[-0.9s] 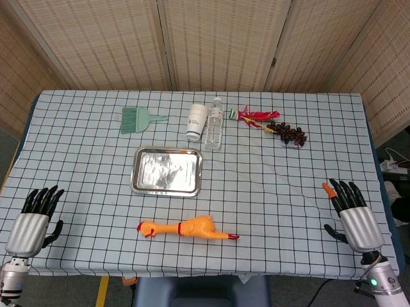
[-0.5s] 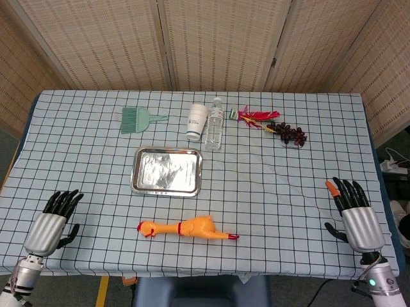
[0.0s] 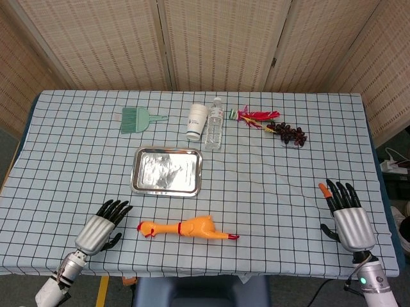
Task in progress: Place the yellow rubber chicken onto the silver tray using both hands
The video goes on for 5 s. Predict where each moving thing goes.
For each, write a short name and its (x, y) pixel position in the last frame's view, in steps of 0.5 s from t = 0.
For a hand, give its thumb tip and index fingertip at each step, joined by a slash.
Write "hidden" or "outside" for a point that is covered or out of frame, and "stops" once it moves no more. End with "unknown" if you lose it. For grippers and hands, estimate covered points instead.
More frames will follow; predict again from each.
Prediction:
yellow rubber chicken: (188, 228) (188, 228) (189, 229) (190, 229) (189, 227) (188, 218) (184, 204) (185, 201) (181, 200) stops
left robot hand: (120, 234)/(132, 207) (144, 241)/(159, 214) (159, 237)/(170, 208) (164, 233)/(171, 216) (163, 229)/(169, 214) (160, 218)/(163, 206) (157, 208)/(158, 197) (159, 204)/(159, 194) (156, 203)/(156, 194) (151, 203)/(154, 193) (150, 200)/(152, 190)
right robot hand: (322, 225)/(320, 184) (322, 224)/(321, 183) (323, 224)/(322, 183) (322, 224)/(321, 183) (318, 228)/(315, 187) (292, 229)/(283, 189) (240, 224)/(225, 185) (206, 222)/(190, 183) (193, 211)/(186, 187) (190, 214)/(182, 190) (194, 215)/(181, 179)

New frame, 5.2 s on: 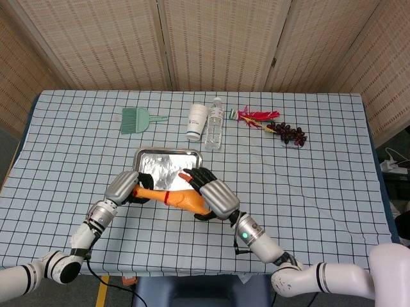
yellow rubber chicken: (179, 200) (178, 199) (176, 199) (173, 193) (165, 178) (163, 172) (167, 170) (173, 167) (175, 172) (172, 176) (170, 177)
left robot hand: (149, 199)/(151, 189) (149, 199)/(152, 189) (148, 197)/(151, 188) (144, 192)/(147, 181) (137, 180)/(138, 169) (135, 174)/(135, 163) (141, 176)/(141, 163) (148, 175)/(147, 156) (150, 179)/(152, 150) (147, 184)/(152, 154) (141, 184)/(149, 153)
right robot hand: (195, 216)/(180, 175) (190, 212)/(178, 181) (186, 212)/(177, 188) (191, 213)/(178, 180) (200, 205)/(186, 158) (211, 195)/(201, 147) (214, 194)/(204, 146) (216, 195)/(207, 147) (217, 196)/(208, 147) (220, 194)/(213, 144) (230, 195)/(222, 147)

